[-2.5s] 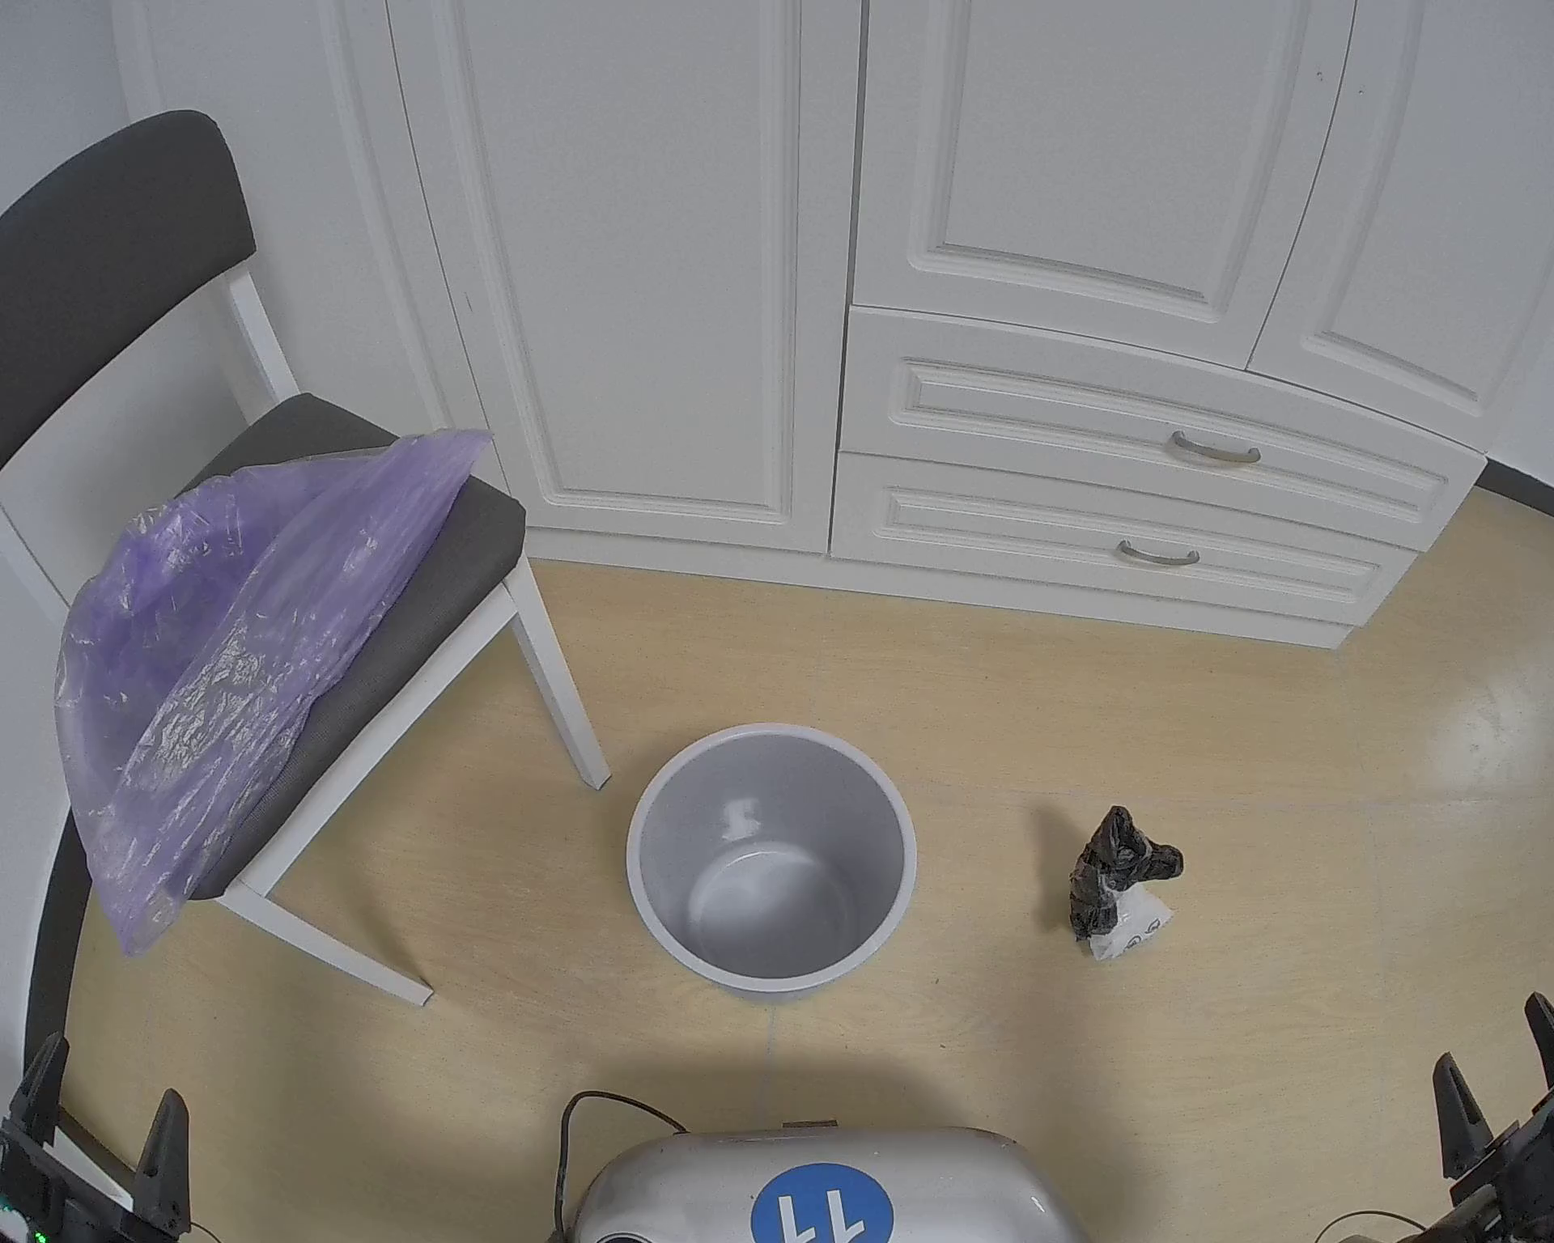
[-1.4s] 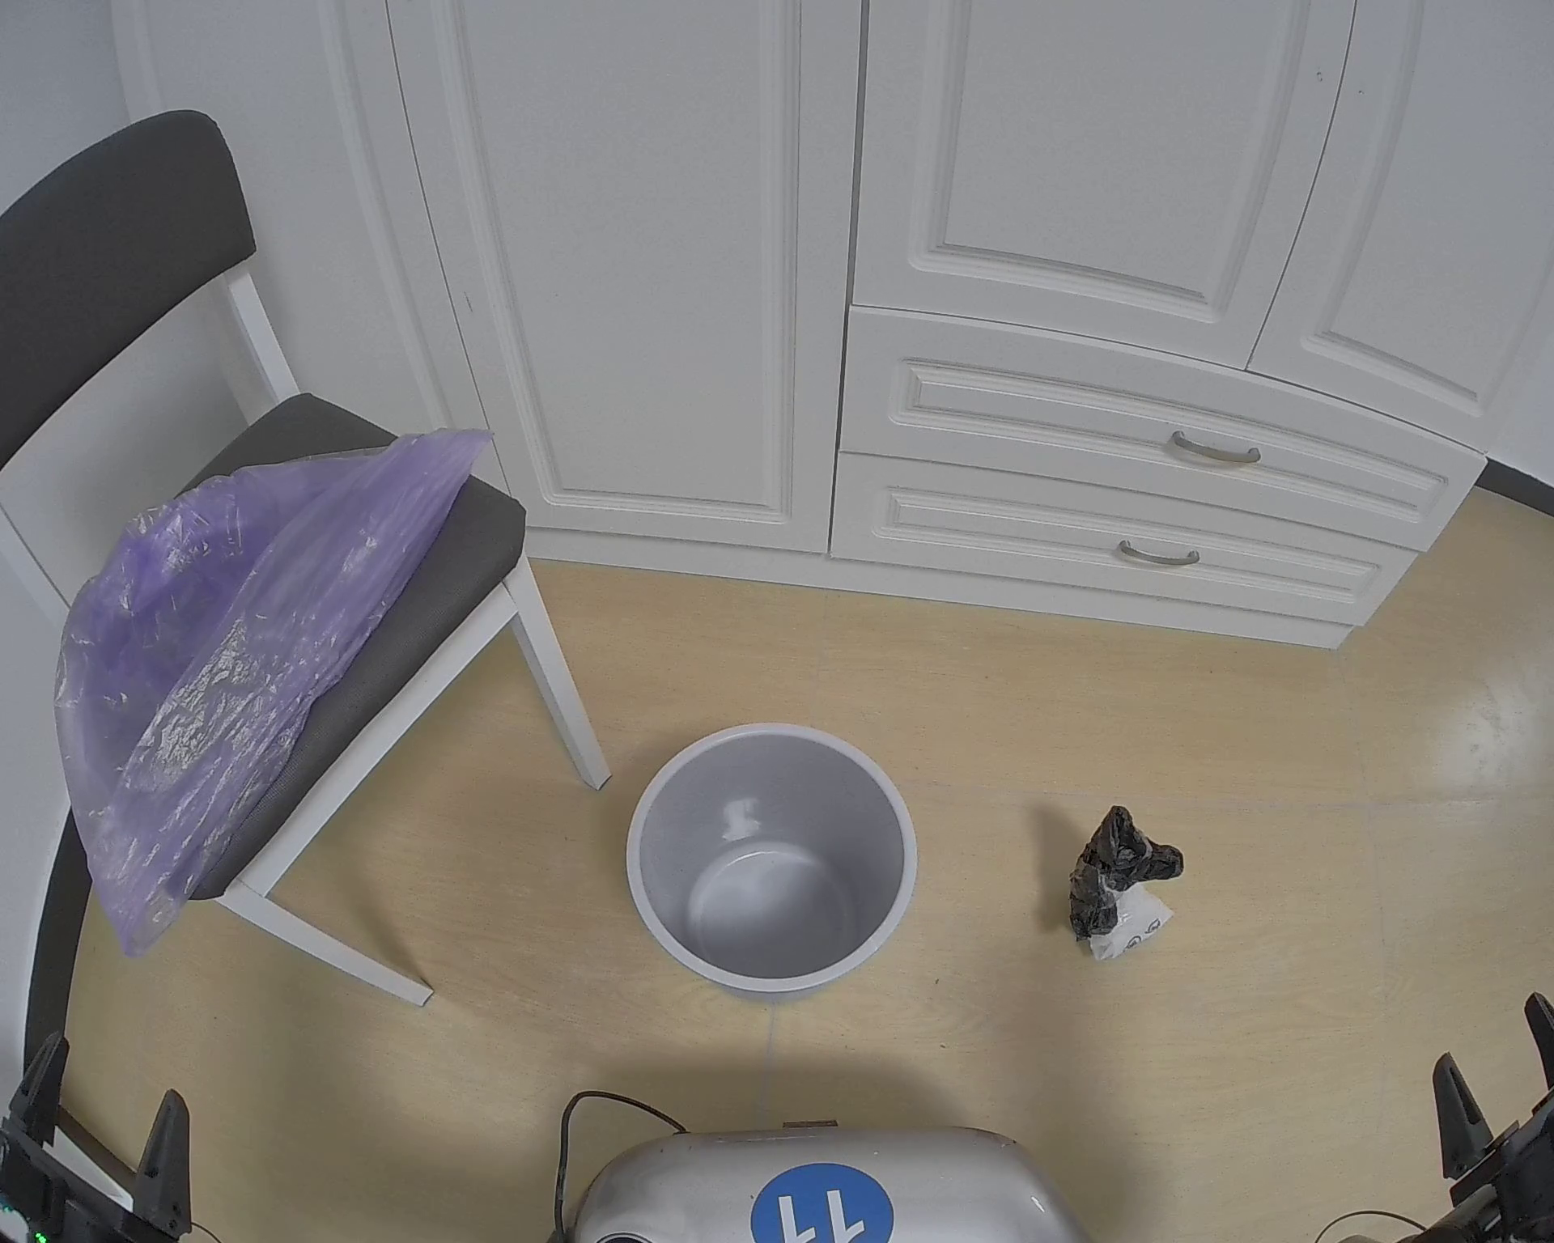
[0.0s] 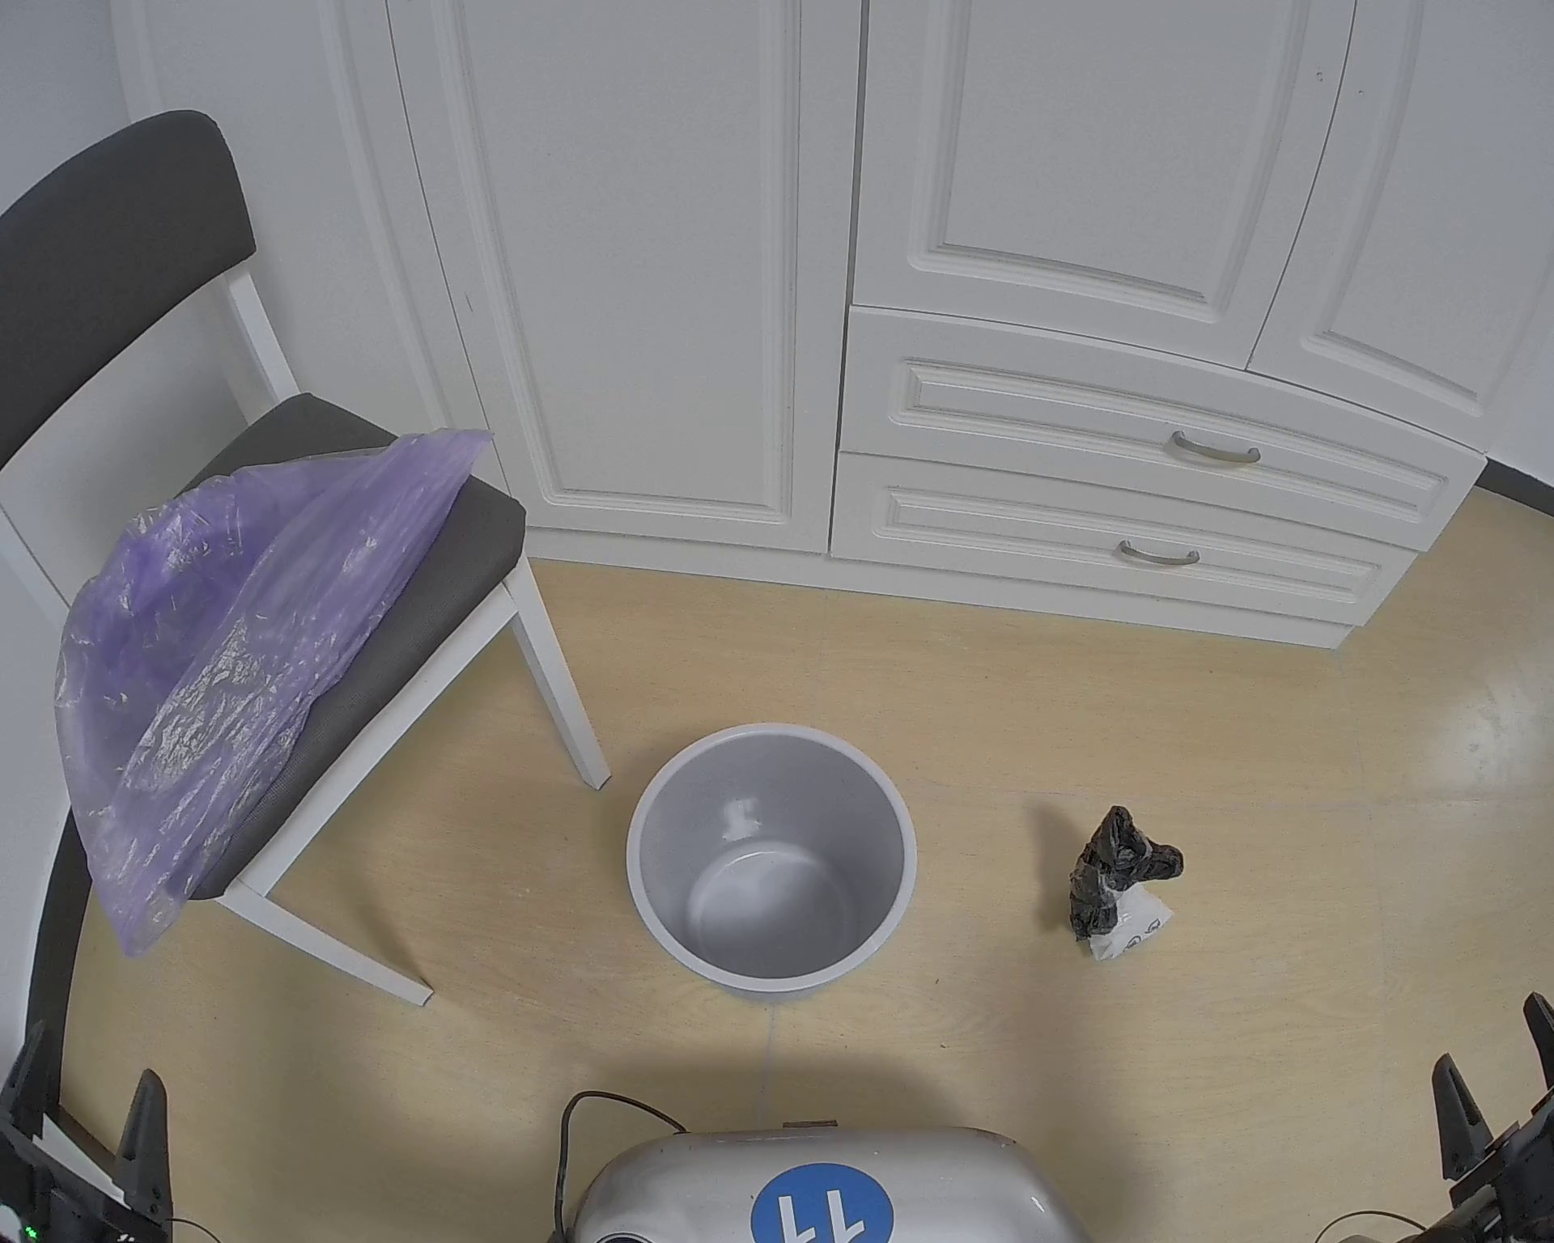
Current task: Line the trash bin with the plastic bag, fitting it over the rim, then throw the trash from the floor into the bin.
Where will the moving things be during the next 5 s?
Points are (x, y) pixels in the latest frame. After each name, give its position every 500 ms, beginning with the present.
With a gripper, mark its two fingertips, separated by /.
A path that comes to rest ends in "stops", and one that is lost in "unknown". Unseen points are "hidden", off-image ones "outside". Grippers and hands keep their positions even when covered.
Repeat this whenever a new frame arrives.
robot's left gripper: (48, 1029)/(151, 1074) outside/(69, 971) outside/(89, 977) (12, 903)/(126, 1010) (63, 883)/(172, 972) (49, 858)/(154, 940) (38, 873)/(145, 939) (38, 893)/(145, 935) (42, 879)/(146, 897) (22, 837)/(123, 841) (34, 836)/(134, 839)
robot's right gripper: (1444, 1060)/(1528, 1002) (1441, 1064)/(1528, 1001) (1544, 960)/outside outside (1479, 542)/(1539, 586) (1465, 545)/(1528, 588) (1467, 543)/(1529, 586) stops

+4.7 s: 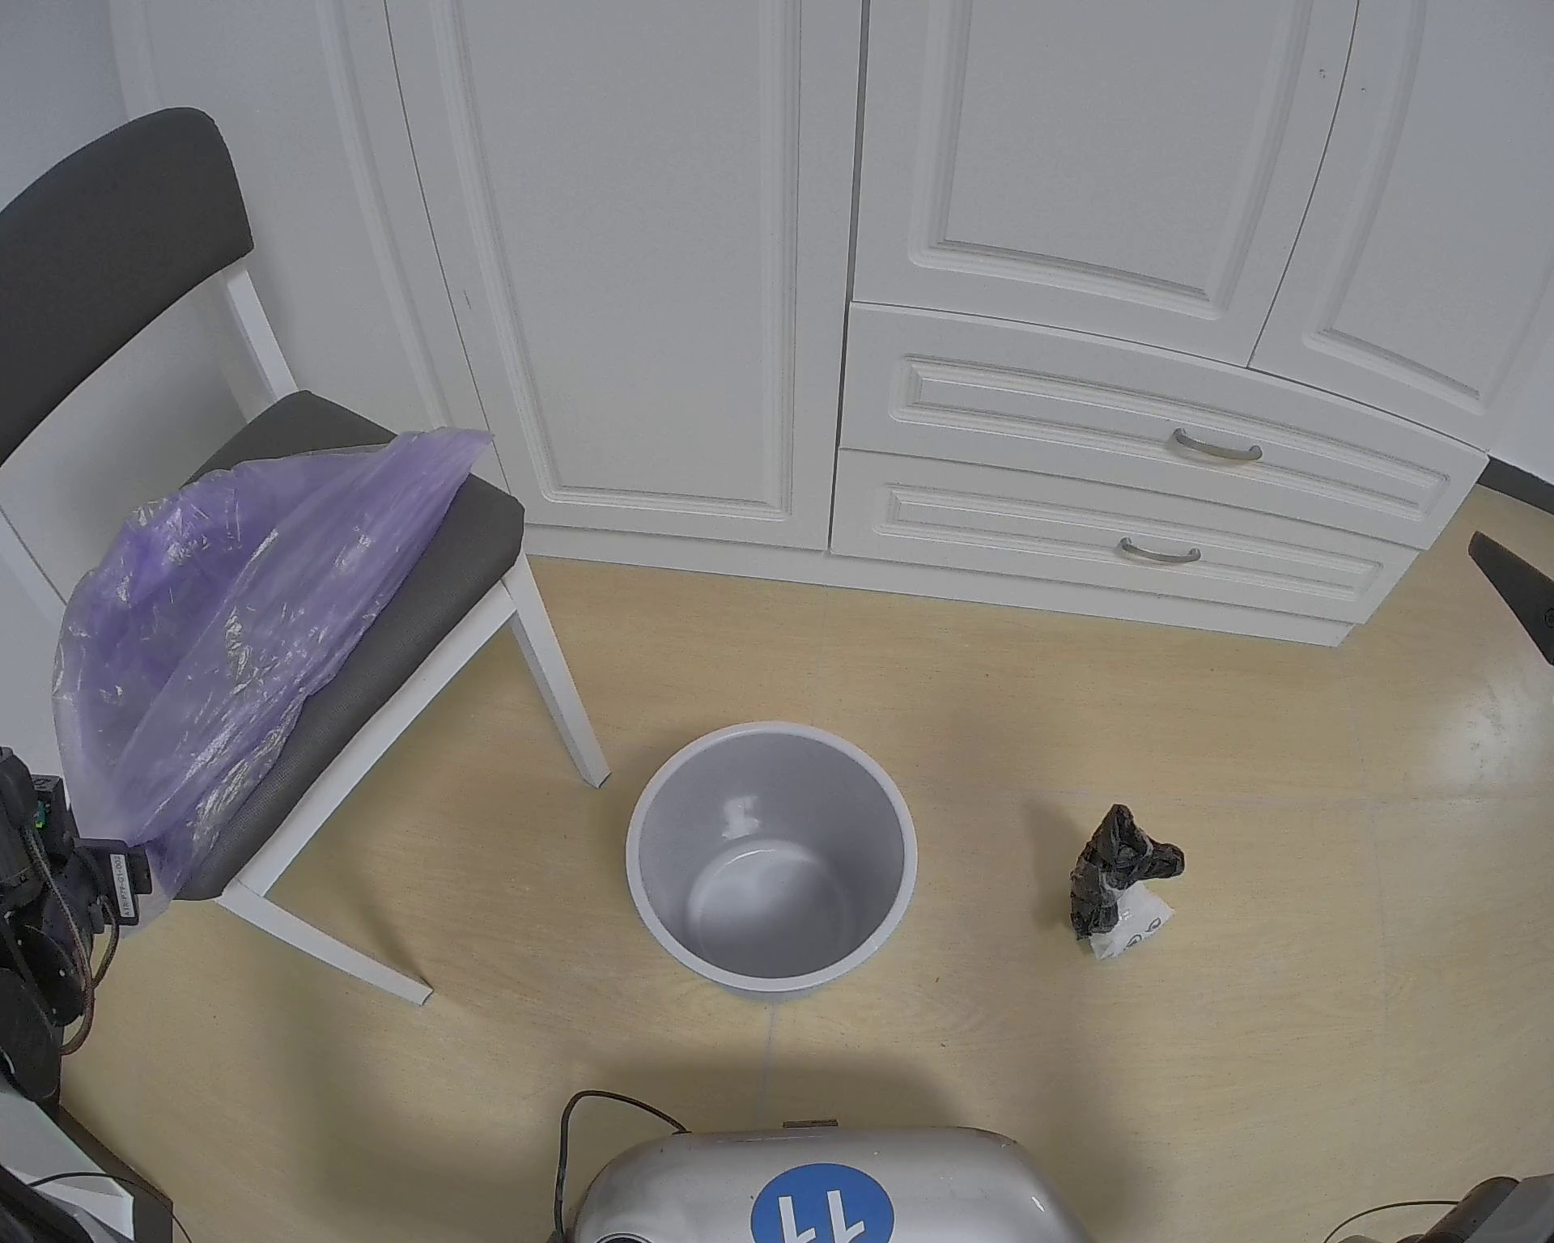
purple plastic bag: (233, 646) (229, 638) (221, 626) (220, 627) (215, 632) (215, 632) (269, 614) (313, 589) (340, 572) (357, 573) (381, 581)
robot's left gripper: (30, 834)/(130, 838) (24, 825)/(121, 824) outside/(68, 743) outside/(67, 751) (27, 756)/(33, 757) (29, 740)/(35, 740) (113, 566)/(120, 565) (210, 410)/(217, 408) (286, 388)/(294, 387) (288, 383)/(296, 379) (368, 393)/(377, 390)
robot's right gripper: (1479, 545)/(1533, 583) (1478, 546)/(1533, 584) (1488, 518)/(1530, 554) (1490, 519)/(1531, 555) (1490, 519)/(1532, 555) (1485, 516)/(1529, 554) (1432, 502)/(1501, 553) (1288, 663)/(1397, 653) (1270, 749)/(1387, 708) (1235, 782)/(1345, 722) (1300, 675)/(1406, 628)

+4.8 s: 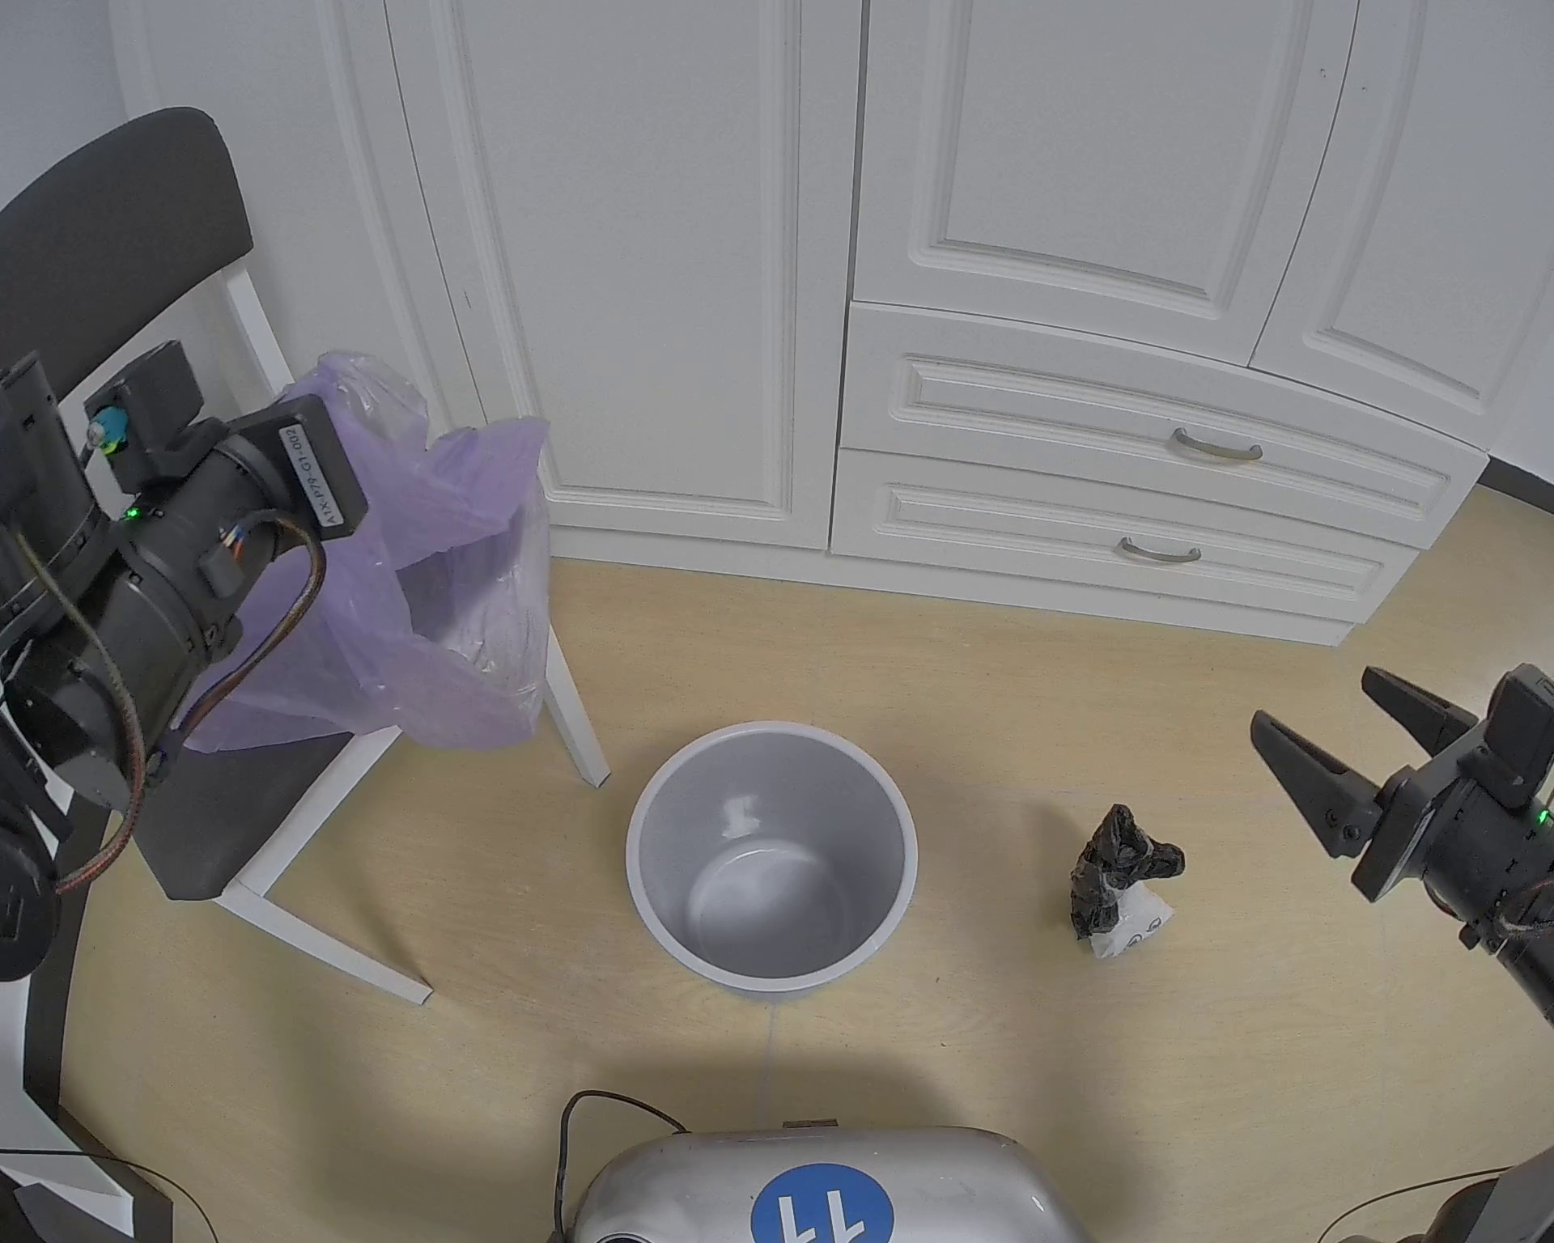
purple plastic bag: (372, 571) (394, 596) (408, 602) (432, 548) (493, 449) (592, 517) (711, 517) (721, 490) (711, 458) (707, 464) (689, 471)
robot's left gripper: (325, 387)/(333, 384) (426, 443)/(434, 442) (359, 477)/(366, 475) (409, 336)/(418, 333) (606, 242)/(618, 240) (593, 82)/(605, 78) (605, 63)/(616, 59) (622, 95)/(634, 90) (609, 74)/(621, 67) (585, 53)/(597, 46) (572, 52)/(584, 45)
robot's right gripper: (1264, 721)/(1368, 676) (1325, 660)/(1431, 612) (1323, 707)/(1432, 647) (1240, 657)/(1349, 639) (1023, 743)/(1145, 738) (931, 854)/(1060, 831) (862, 970)/(994, 931) (867, 734)/(965, 789) (957, 631)/(1033, 707) (854, 691)/(936, 767) (868, 695)/(948, 770)

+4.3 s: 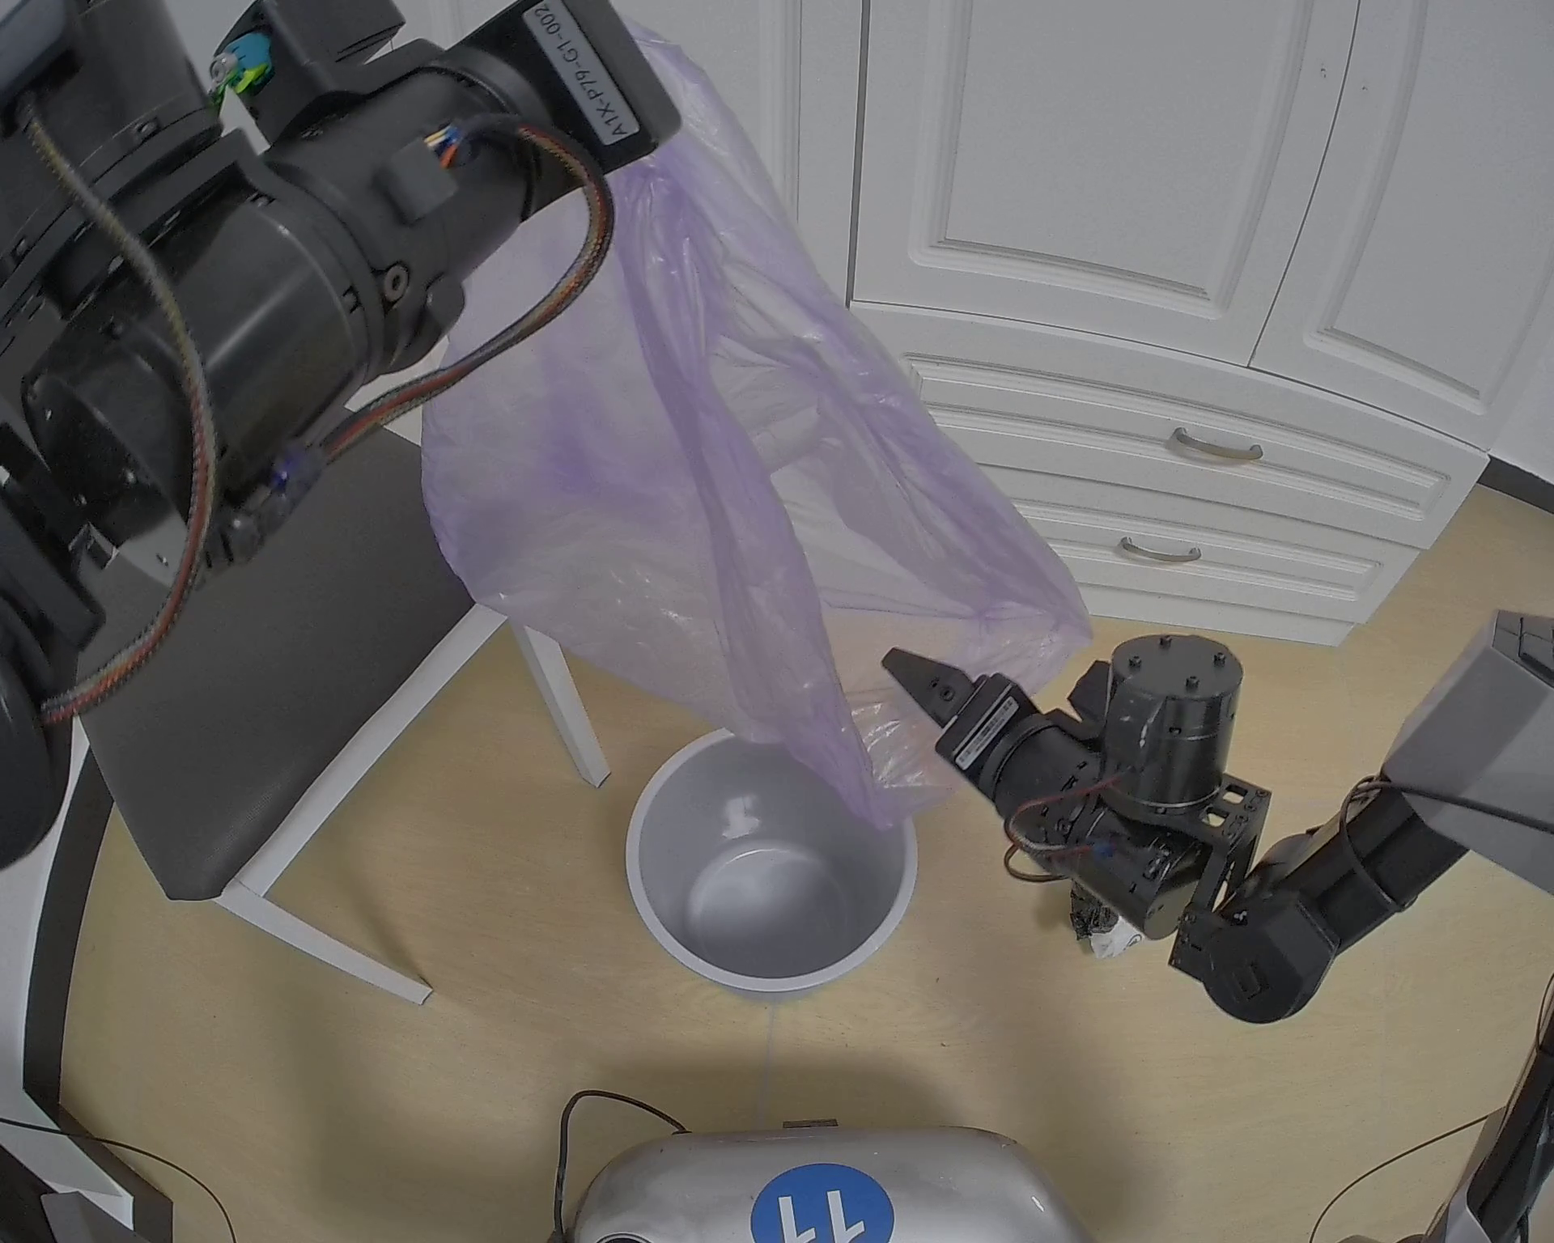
purple plastic bag: (714, 461) (696, 469) (678, 476) (660, 483) (666, 469) (671, 455) (660, 452) (651, 461) (665, 476) (729, 526) (798, 608)
robot's left gripper: (601, 62)/(612, 55) (575, 53)/(587, 46) (572, 49)/(584, 43) (572, 48)/(584, 42) (568, 50)/(579, 44) (567, 47)/(578, 40) (564, 39)/(575, 32) (562, 34)/(573, 27) (563, 32)/(574, 25) (543, 77)/(554, 70) (502, 337)/(512, 333)
robot's right gripper: (893, 663)/(973, 741) (854, 704)/(935, 777) (861, 701)/(942, 775) (799, 745)/(889, 813) (816, 734)/(905, 803) (849, 757)/(876, 778) (861, 760)/(869, 767) (818, 713)/(905, 782) (789, 734)/(875, 795) (880, 732)/(885, 734) (1045, 789)/(1050, 789)

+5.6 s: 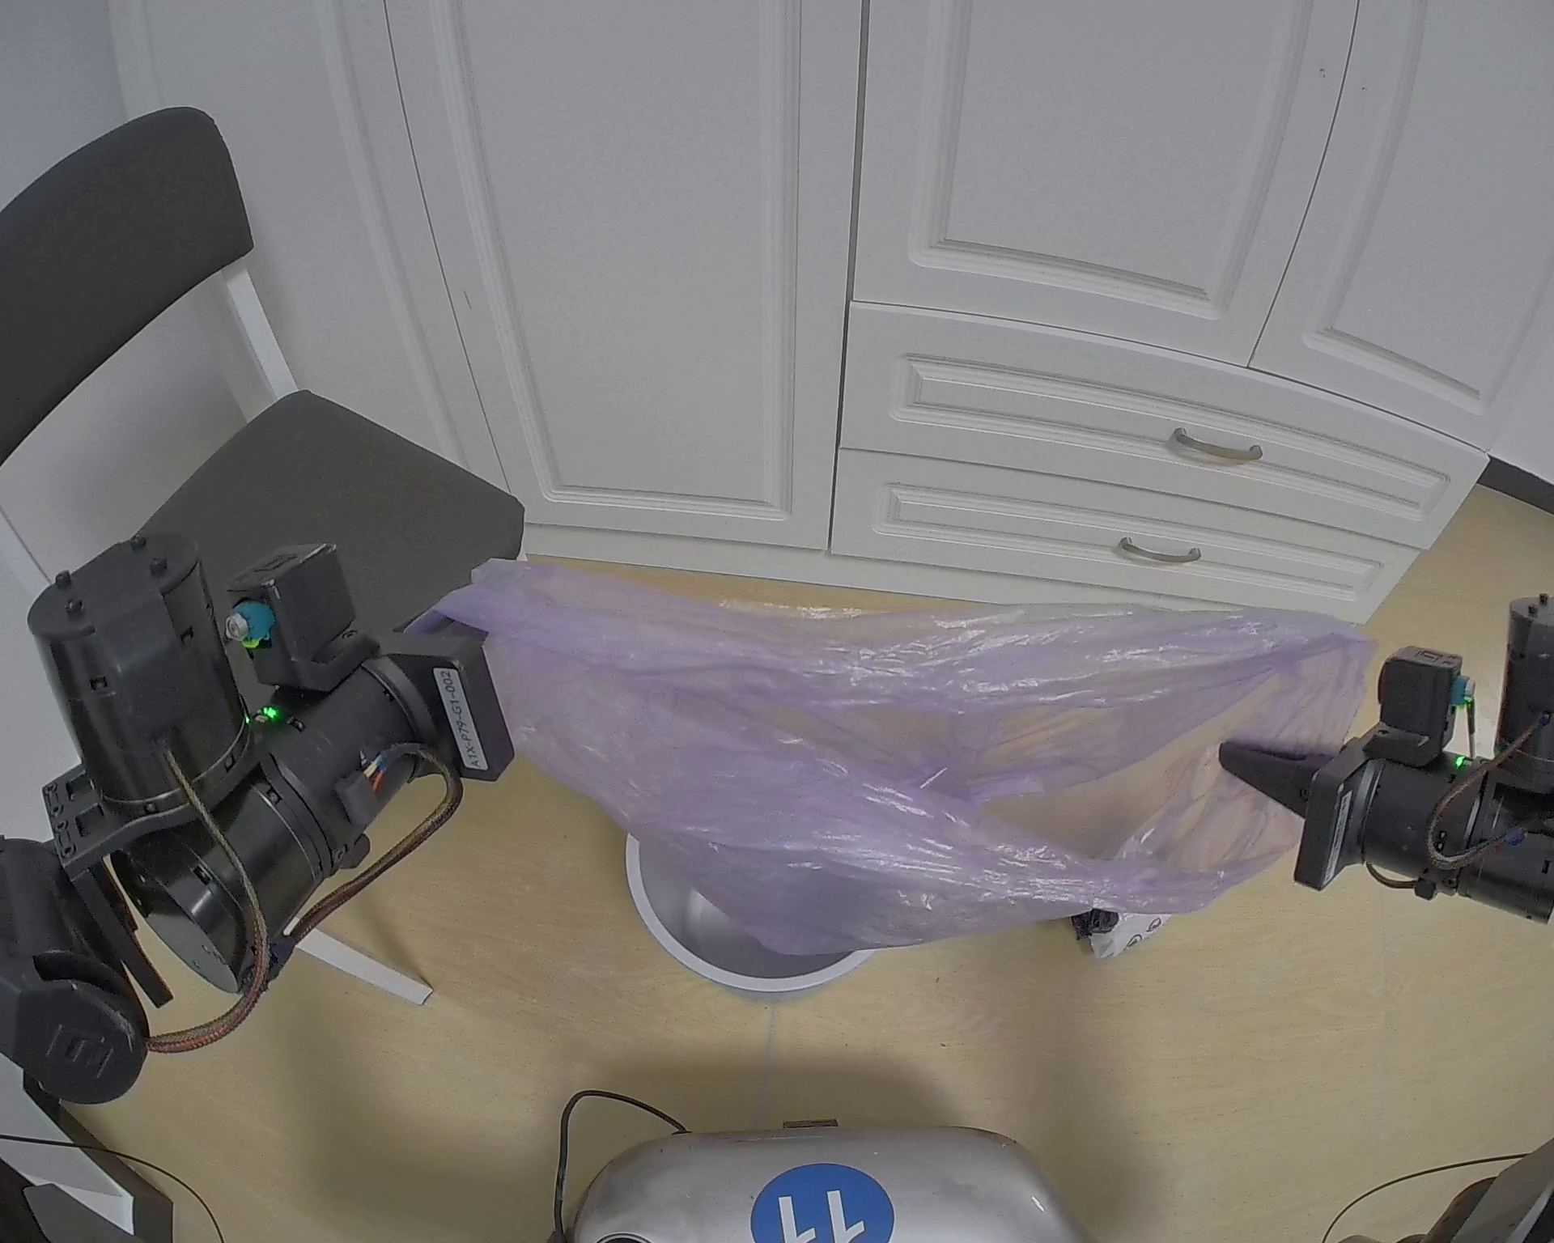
purple plastic bag: (889, 762) (893, 771) (885, 795) (855, 800) (844, 784) (847, 823) (838, 874) (840, 869) (834, 869) stops
robot's left gripper: (476, 601)/(485, 601) (500, 622)/(510, 622) (504, 625)/(513, 625) (460, 635)/(468, 635) (483, 659)/(491, 659) (519, 707)/(526, 706) (556, 722)/(564, 722) (559, 700)/(567, 700) (555, 692)/(563, 691) stops
robot's right gripper: (1227, 753)/(1232, 751) (1247, 721)/(1252, 718) (1188, 814)/(1193, 810) (1168, 829)/(1172, 825) (1128, 770)/(1132, 768) (1073, 811)/(1077, 810) (1023, 849)/(1078, 837) (1008, 844)/(1084, 857) (1012, 885)/(1103, 897) (992, 886)/(1082, 911) (996, 918)/(1091, 932)

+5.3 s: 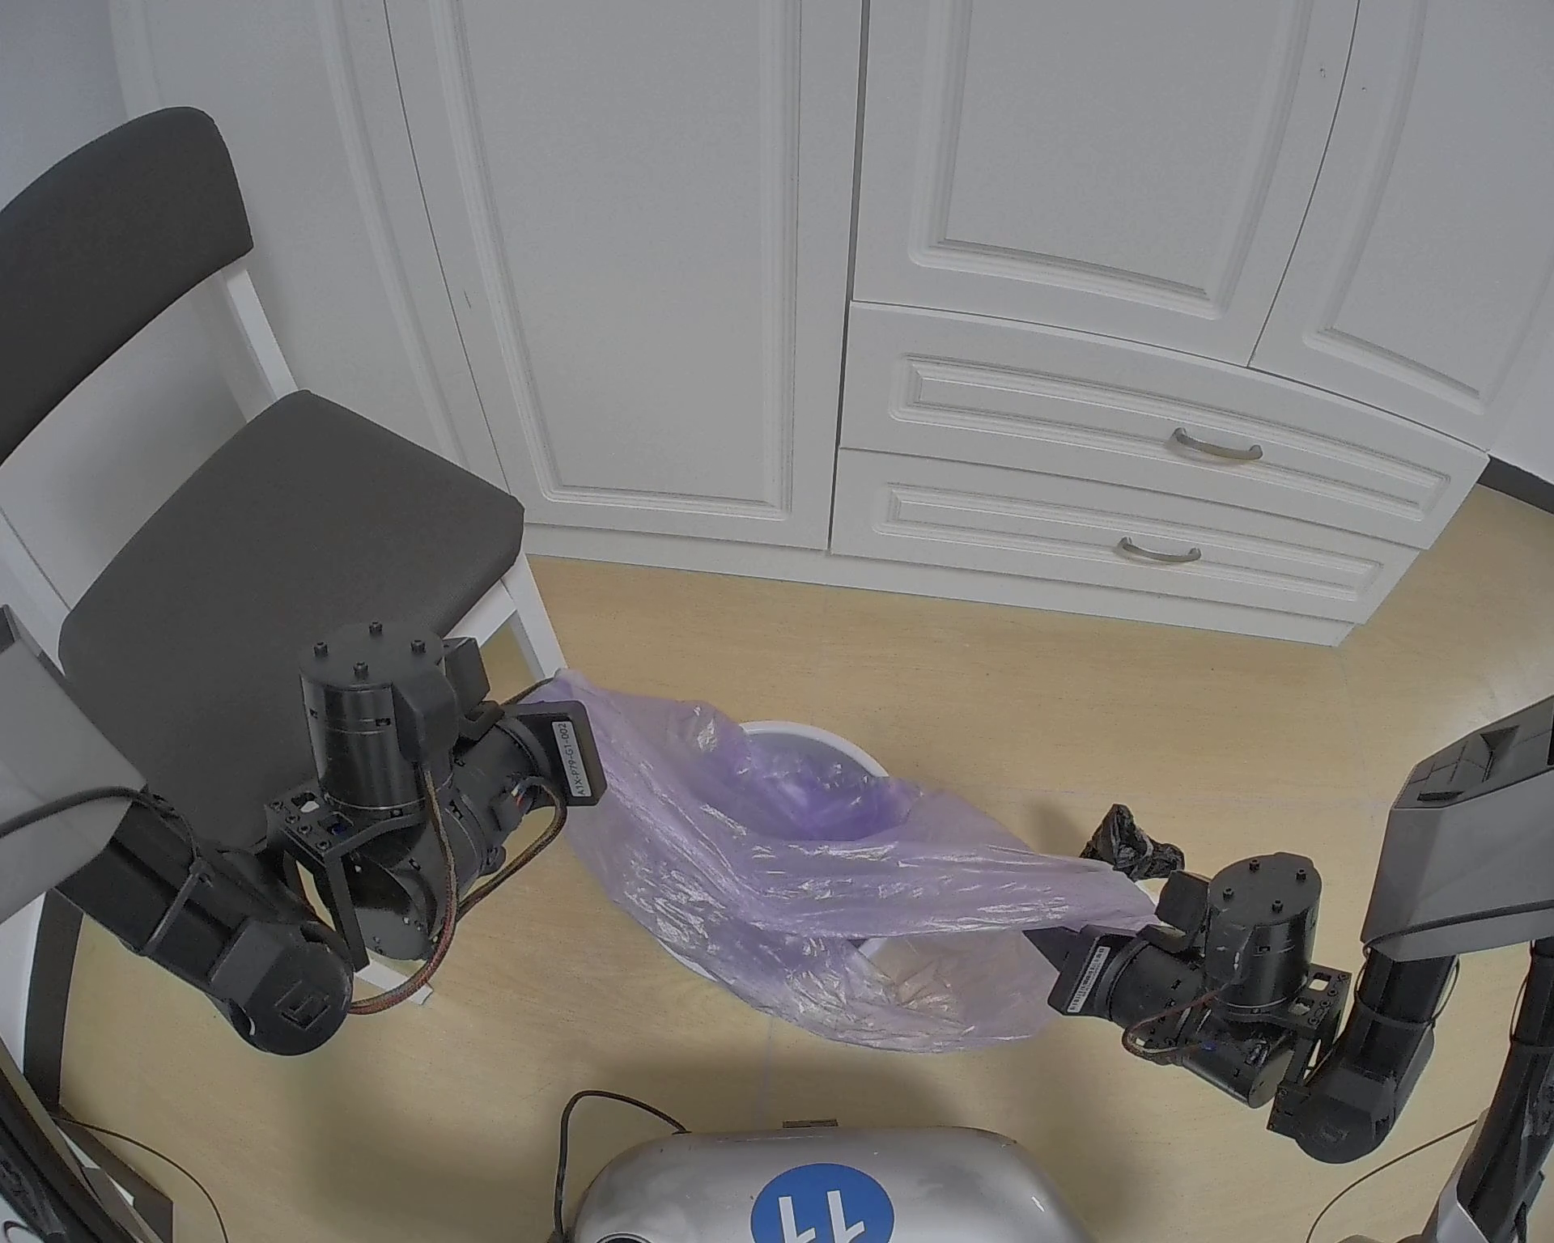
purple plastic bag: (830, 876) (835, 855) (826, 832) (815, 834) (797, 854) (775, 881) (758, 898) (771, 890) (794, 868) stops
robot's left gripper: (553, 688)/(561, 687) (552, 683)/(559, 682) (538, 677)/(546, 676) (506, 713)/(514, 713) (539, 735)/(547, 736) (594, 737)/(602, 737) (698, 757)/(707, 757) (728, 740)/(736, 740) (796, 742)/(803, 741) (708, 755)/(714, 753) (608, 760)/(615, 759)
robot's right gripper: (1033, 922)/(1062, 926) (1058, 872)/(1063, 872) (1059, 831)/(1064, 832) (1019, 729)/(1025, 732) (992, 856)/(998, 855) (876, 806)/(882, 806) (785, 882)/(790, 882) (793, 862)/(799, 863) (847, 826)/(852, 827) (860, 823)/(864, 825) (951, 794)/(956, 794)

